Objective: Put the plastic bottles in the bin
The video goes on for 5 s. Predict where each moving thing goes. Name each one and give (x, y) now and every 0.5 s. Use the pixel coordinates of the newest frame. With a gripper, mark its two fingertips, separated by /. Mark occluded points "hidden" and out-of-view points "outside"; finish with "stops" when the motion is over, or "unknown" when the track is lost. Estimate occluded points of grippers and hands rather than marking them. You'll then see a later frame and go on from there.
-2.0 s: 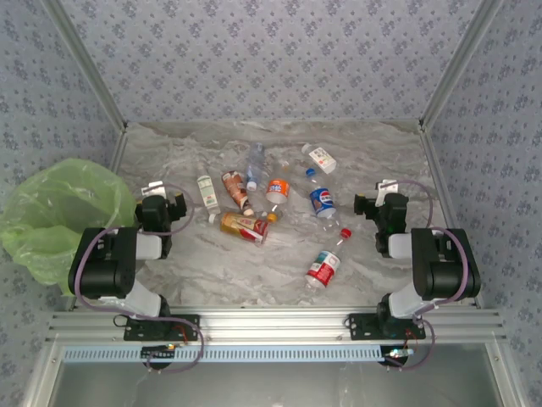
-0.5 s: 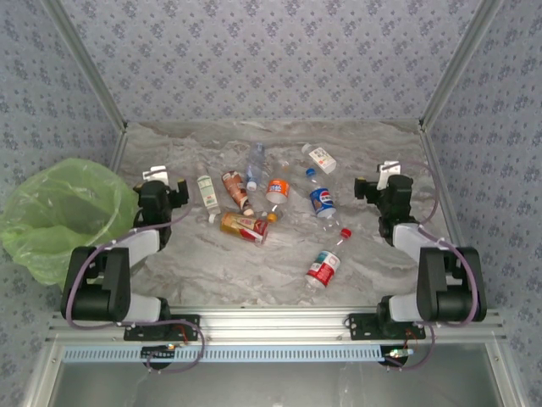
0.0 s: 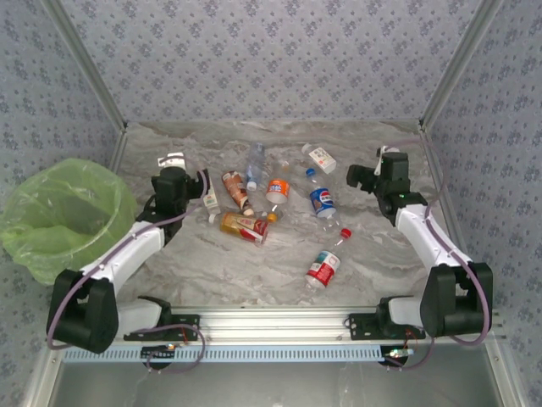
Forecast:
red-capped water bottle: (326, 263) (326, 263) (326, 263) (324, 259) (319, 248) (301, 214) (280, 185) (276, 180) (269, 180) (232, 161) (156, 134)
robot's left gripper: (165, 175)/(196, 169) (179, 193)/(207, 182) (182, 195)/(210, 185) (191, 200)/(218, 193) (215, 198)/(238, 194) (245, 196)/(267, 204) (265, 189)/(287, 204) (268, 184)/(286, 196) (259, 183)/(274, 190) (222, 168)/(238, 171) (146, 147)/(167, 145)
robot's right gripper: (356, 169)/(385, 175) (339, 218)/(362, 228) (320, 245)/(346, 255) (321, 242)/(338, 249) (322, 224)/(338, 231) (299, 192)/(316, 196) (276, 161)/(292, 165) (269, 157)/(286, 160) (269, 153)/(288, 158) (290, 145)/(314, 153) (297, 149)/(323, 158)

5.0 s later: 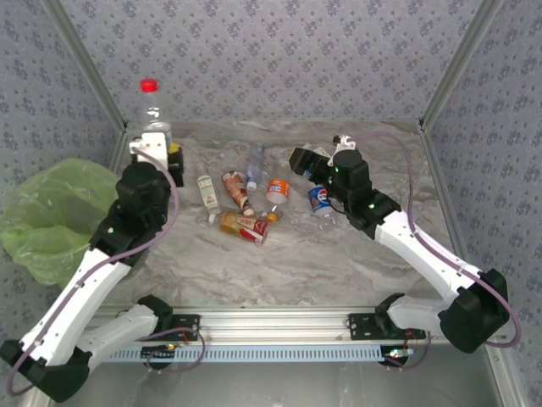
red-capped water bottle: (156, 134) (51, 169) (21, 202) hidden hidden hidden (93, 233) stops
Pepsi bottle: (319, 198) (319, 198) (319, 198) (319, 198) (319, 198) (319, 198) (319, 199) (318, 199) (317, 198) (322, 193) (303, 187)
robot's left gripper: (145, 147)/(165, 145) (39, 186)/(56, 172) (37, 229)/(51, 205) (47, 225)/(66, 192) (65, 205)/(87, 173) (132, 167)/(157, 148) (177, 160)/(203, 148) (168, 173)/(195, 160) (168, 175)/(195, 162) (174, 176)/(200, 163) (196, 176)/(219, 165)
robot's right gripper: (297, 149)/(323, 158) (295, 153)/(321, 161) (295, 153)/(322, 160) (295, 154)/(322, 162) (300, 158)/(328, 165) (309, 191)/(338, 193) (309, 214)/(337, 212) (310, 218)/(335, 215) (312, 218)/(332, 214) (316, 213)/(333, 209) (300, 204)/(316, 199)

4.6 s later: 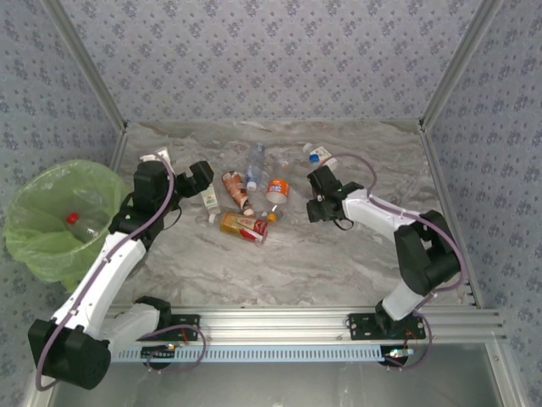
Pepsi bottle: (322, 192) (298, 186) (274, 181) (257, 186) (253, 188) (251, 189) (234, 187) (204, 175) (167, 155) hidden hidden
robot's left gripper: (177, 176)/(203, 164) (201, 175)/(223, 164) (222, 162)/(240, 153) (235, 144)/(251, 141) (237, 146)/(245, 144) (234, 146)/(242, 144) (214, 142)/(222, 140) (185, 132)/(194, 131) (126, 109)/(140, 107) (38, 116)/(53, 108) outside/(9, 152)
robot's right gripper: (315, 211)/(332, 208) (294, 201)/(310, 196) (267, 202)/(280, 194) (255, 212)/(266, 202) (250, 214)/(261, 203) (247, 216)/(263, 200) (255, 205)/(276, 184) (289, 188)/(318, 179) (301, 181)/(330, 178) (298, 182)/(327, 180) (295, 181)/(324, 179)

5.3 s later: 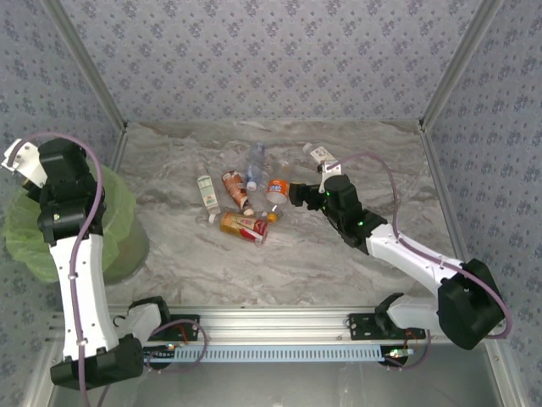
square white-capped bottle: (324, 159) (324, 159) (324, 159) (324, 159) (324, 159) (324, 159) (324, 159) (324, 159) (322, 159) (326, 159) (312, 159)
robot's left gripper: (27, 181)/(36, 170) (40, 213)/(60, 177) (61, 179)/(79, 146) (102, 158)/(113, 130) (164, 143)/(185, 124) (173, 144)/(194, 127) (175, 155)/(197, 137) (176, 161)/(197, 144) (178, 165)/(199, 148) (180, 169)/(202, 152) (184, 171)/(205, 155)
robot's right gripper: (295, 182)/(324, 180) (293, 183)/(322, 180) (301, 179)/(330, 179) (317, 178)/(345, 181) (330, 180)/(357, 179) (334, 171)/(359, 165) (327, 171)/(349, 162) (324, 178)/(347, 168) (324, 180)/(342, 172) (330, 181)/(344, 176) (313, 185)/(328, 179)

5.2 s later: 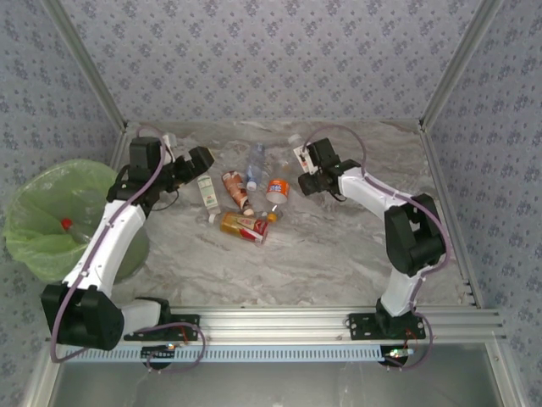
square white-capped bottle: (304, 159) (288, 162) (268, 171) (256, 170) (252, 171) (252, 172) (251, 172) (244, 172) (222, 162) (188, 142) hidden
robot's left gripper: (186, 171)/(208, 155) (209, 173)/(230, 161) (231, 165)/(255, 157) (235, 166)/(257, 160) (243, 161)/(255, 159) (243, 163)/(255, 160) (241, 161)/(252, 158) (233, 163)/(245, 160) (209, 152)/(222, 149) (170, 133)/(186, 130) (108, 134)/(127, 126)
robot's right gripper: (307, 181)/(322, 175) (292, 183)/(307, 176) (265, 196)/(280, 186) (253, 195)/(267, 185) (248, 197)/(261, 187) (248, 199)/(264, 187) (255, 194)/(279, 177) (289, 185)/(317, 175) (303, 177)/(333, 172) stops

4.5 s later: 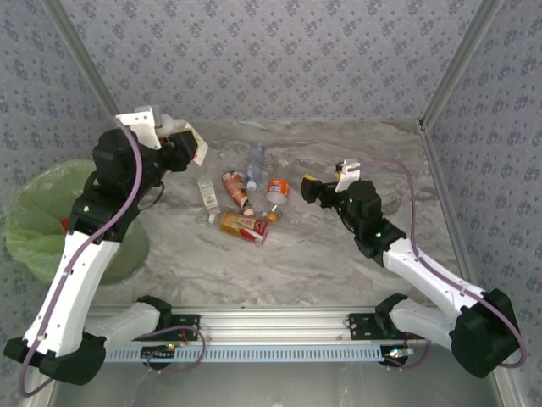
square white-capped bottle: (188, 142) hidden hidden hidden (85, 215) (85, 215) hidden hidden (85, 215) stops
robot's left gripper: (169, 133)/(185, 130) (107, 135)/(126, 126) (33, 173)/(51, 157) (32, 199)/(46, 181) (44, 226)/(59, 192) (50, 224)/(67, 186) (68, 188)/(89, 156) (129, 161)/(160, 142) (169, 162)/(201, 151) (183, 183)/(211, 174) (191, 190)/(216, 182)

